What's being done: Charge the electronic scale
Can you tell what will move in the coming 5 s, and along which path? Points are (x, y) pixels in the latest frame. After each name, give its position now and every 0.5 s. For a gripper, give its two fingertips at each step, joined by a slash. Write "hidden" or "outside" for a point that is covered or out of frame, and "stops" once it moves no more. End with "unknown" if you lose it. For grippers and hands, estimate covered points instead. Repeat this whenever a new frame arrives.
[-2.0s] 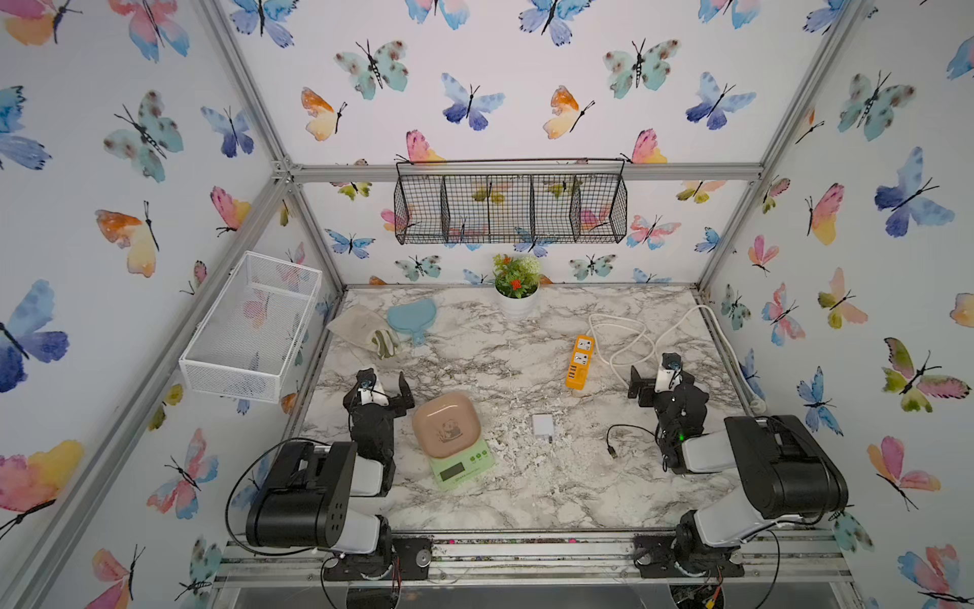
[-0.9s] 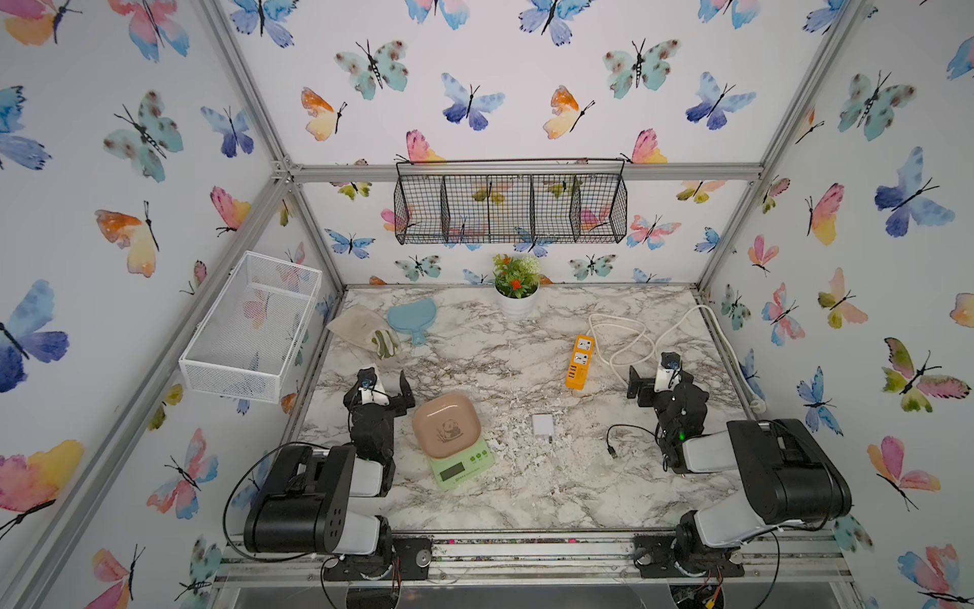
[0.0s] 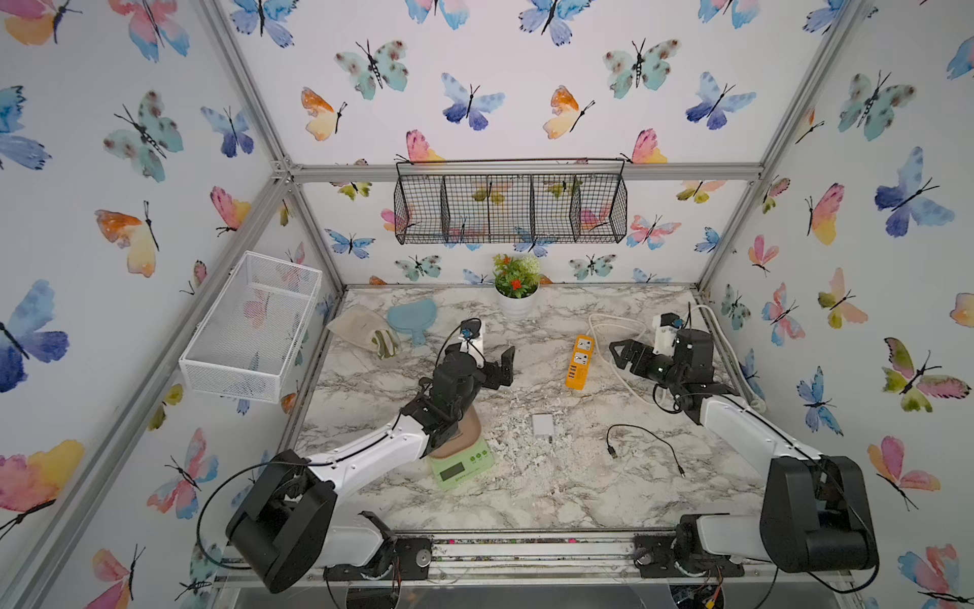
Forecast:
black USB cable: (645, 431) (645, 431) (644, 430) (640, 422) (630, 389) (626, 381) (623, 376) (622, 375) (622, 376) (620, 374) (600, 360)
left gripper: (475, 349)/(513, 346) (507, 375)/(536, 375) (508, 378)/(537, 379) (509, 380)/(538, 382) (524, 370)/(553, 382) (555, 362)/(574, 377) (573, 361)/(583, 372) (579, 365)/(583, 371) (580, 369)/(583, 373) (580, 370)/(583, 373) (568, 365)/(570, 368)
right gripper: (610, 346)/(635, 346) (588, 399)/(606, 392) (598, 425)/(611, 417) (600, 423)/(606, 419) (588, 375)/(592, 372) (581, 357)/(584, 354) (580, 349)/(583, 346) (582, 349)/(585, 346) (583, 352)/(586, 349) (582, 352)/(587, 348) (574, 354)/(587, 339)

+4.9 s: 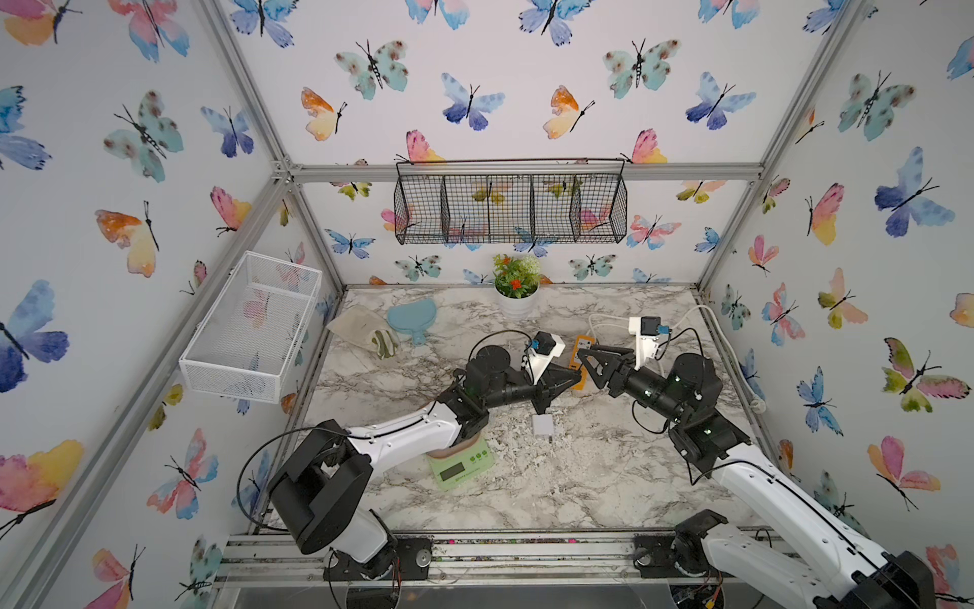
black USB cable: (612, 367) (568, 341) (570, 350) (558, 362) (571, 377) (572, 372) (573, 370) (580, 375) (600, 381) (622, 396) (622, 410)
left gripper: (578, 371)/(581, 375) (539, 346)/(540, 350) (539, 353)/(539, 359) (546, 357)/(544, 364) (548, 359)/(546, 364) (548, 359)/(546, 364) (548, 358)/(547, 366) (536, 348)/(542, 368) (524, 350)/(544, 376) (535, 381)/(562, 393) (537, 408)/(566, 412)
right gripper: (577, 355)/(592, 346) (565, 353)/(574, 323) (553, 360)/(555, 333) (551, 362)/(548, 342) (547, 357)/(546, 351) (545, 356)/(545, 352) (545, 357)/(545, 352) (548, 356)/(549, 351) (572, 355)/(573, 350) (600, 366)/(601, 361) (603, 378)/(604, 373)

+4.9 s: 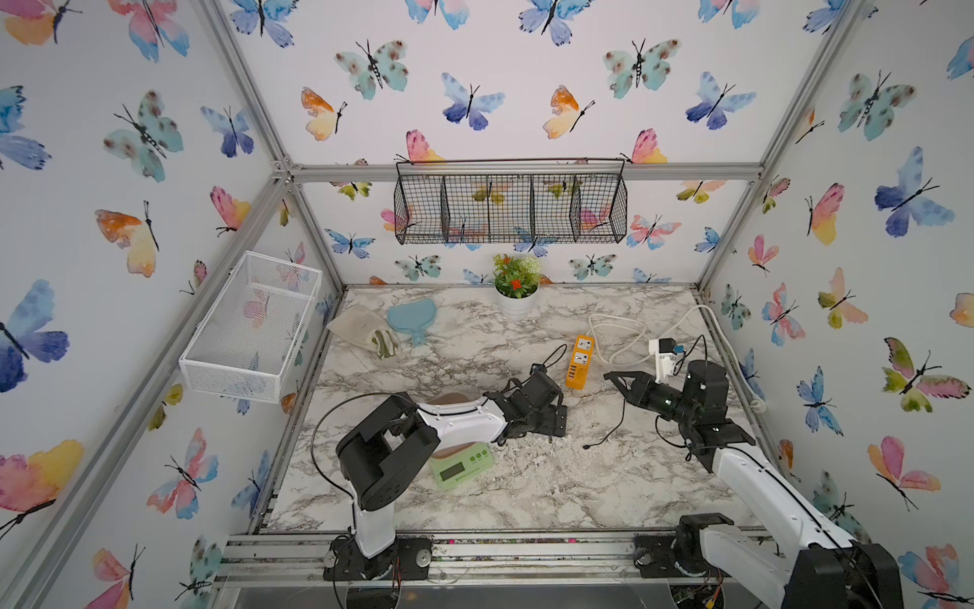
black USB cable: (622, 410) (622, 410) (622, 410) (618, 410) (609, 410) (592, 414) (589, 407) (586, 404) stops
left gripper: (537, 405)/(566, 410) (537, 425)/(565, 428) (536, 427)/(559, 430) (534, 412)/(552, 418) (536, 384)/(548, 400) (542, 378)/(551, 402) (542, 372)/(553, 397) (542, 369)/(554, 395) stops
right gripper: (603, 378)/(604, 373) (603, 378)/(604, 373) (602, 379)/(603, 374) (596, 380)/(598, 376) (582, 382)/(584, 378) (562, 388)/(563, 384) (559, 378)/(561, 373) (558, 374)/(560, 369) stops

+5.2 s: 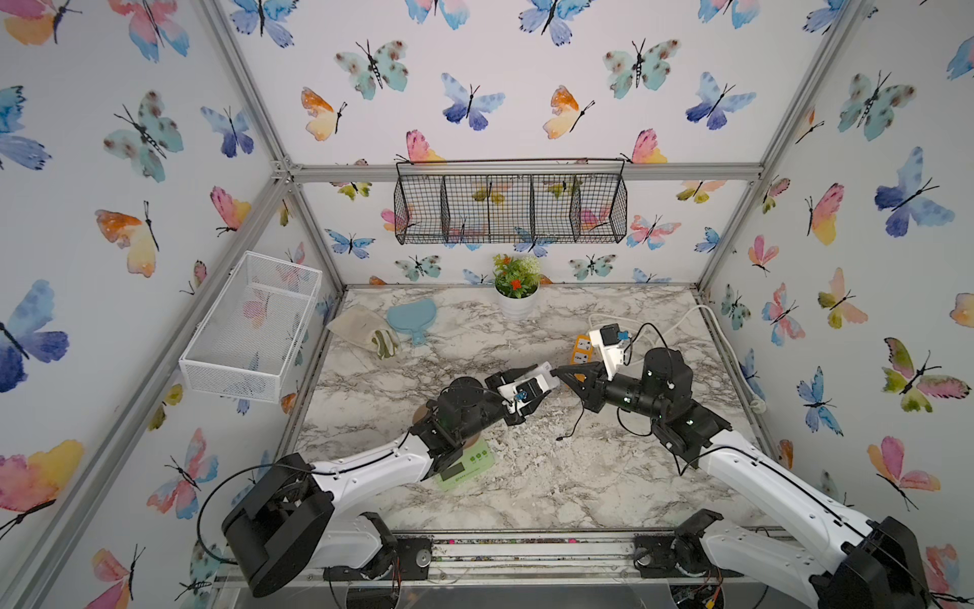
black USB cable: (581, 400) (580, 399) (583, 390) (581, 391) (587, 389) (603, 373) (646, 361) (655, 359) (650, 358) (639, 364) (613, 377)
white USB charger: (545, 376) (543, 375) (542, 376) (543, 376) (551, 369) (571, 347) (623, 335) (633, 333) (624, 334) (611, 340) (585, 352)
orange power strip: (580, 362) (580, 362) (580, 362) (580, 362) (580, 362) (580, 362) (580, 362) (580, 362) (580, 363) (566, 375) (550, 373)
left gripper: (539, 364)/(551, 390) (537, 362)/(549, 388) (536, 365)/(548, 390) (536, 365)/(548, 391) (538, 361)/(554, 388) (539, 342)/(567, 378) (556, 353)/(585, 369) (575, 370)/(602, 378) (568, 377)/(586, 384) (550, 387)/(564, 394) (528, 388)/(542, 396)
right gripper: (551, 373)/(552, 368) (549, 373)/(551, 367) (549, 387)/(562, 367) (542, 385)/(553, 368) (548, 374)/(561, 360) (567, 348)/(582, 339) (618, 329)/(635, 325) (630, 326)/(647, 323) (622, 327)/(639, 323) (608, 334)/(625, 329) (581, 349)/(598, 343)

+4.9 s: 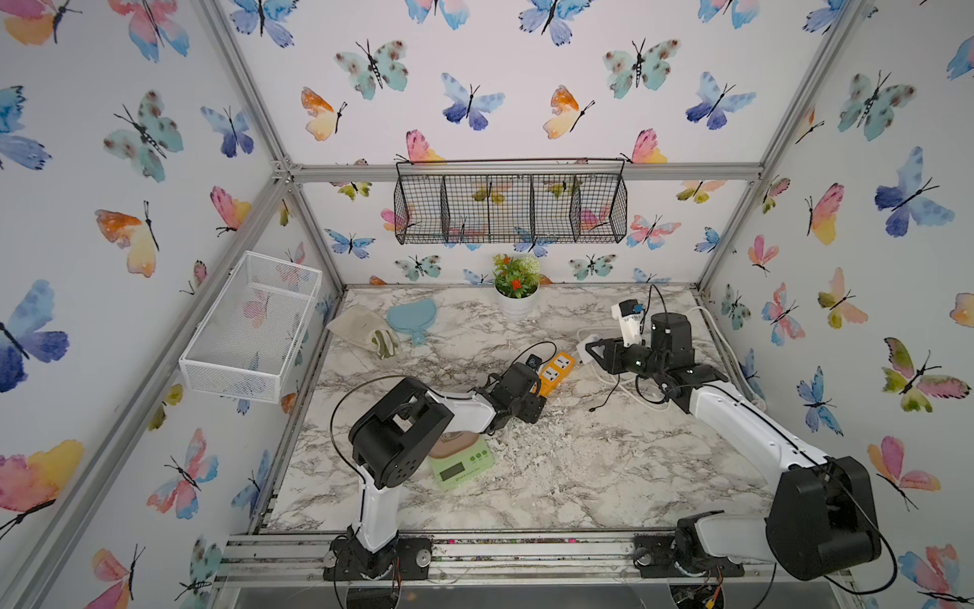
black USB cable: (618, 376) (589, 384) (572, 384) (563, 384) stops
white USB charger: (589, 350) (564, 361) (551, 362) (543, 362) (543, 360) (542, 358) hidden hidden hidden hidden hidden
orange power strip: (554, 375) (535, 368) stops
left gripper: (533, 391)/(546, 399) (501, 373)/(517, 379) (480, 366)/(503, 369) (467, 364)/(495, 367) stops
right gripper: (586, 347)/(603, 341) (555, 359)/(571, 352) (541, 359)/(557, 353) (534, 359)/(549, 353) (534, 357)/(549, 351) (533, 356)/(548, 350) (532, 356)/(547, 350) (531, 356)/(546, 350) (530, 356)/(545, 350) (530, 356)/(545, 349) (526, 351)/(547, 340)

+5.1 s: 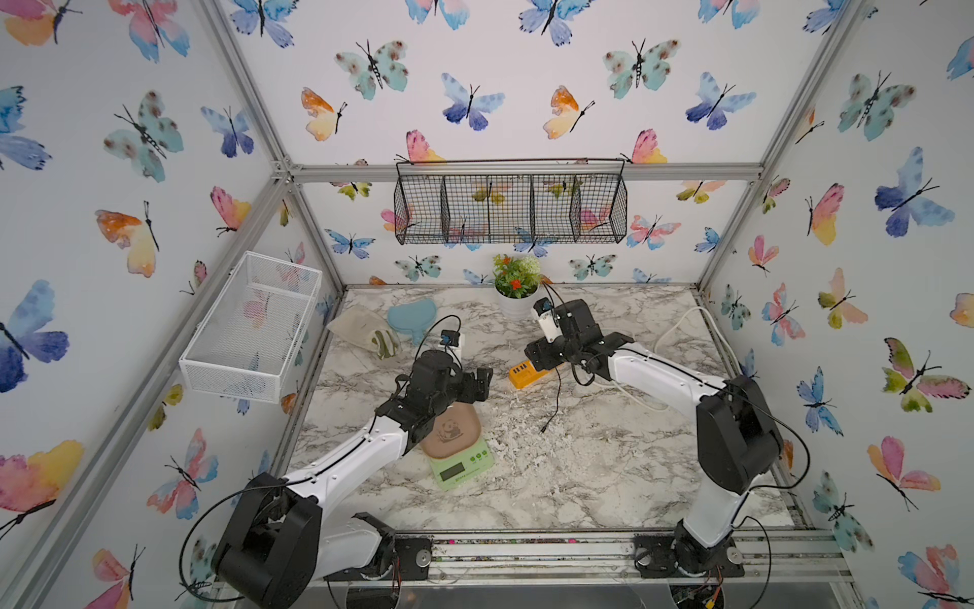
left gripper: (463, 365)/(493, 368) (473, 370)/(505, 375) (482, 375)/(514, 382) (484, 378)/(515, 387) (497, 388)/(523, 400) (513, 399)/(529, 412) (520, 398)/(531, 409) (527, 398)/(533, 406) (531, 398)/(535, 405) stops
right gripper: (525, 350)/(548, 338) (542, 394)/(560, 382) (542, 409)/(555, 400) (541, 409)/(548, 403) (544, 399)/(547, 395) (545, 383)/(548, 380) (546, 383)/(548, 380) stops

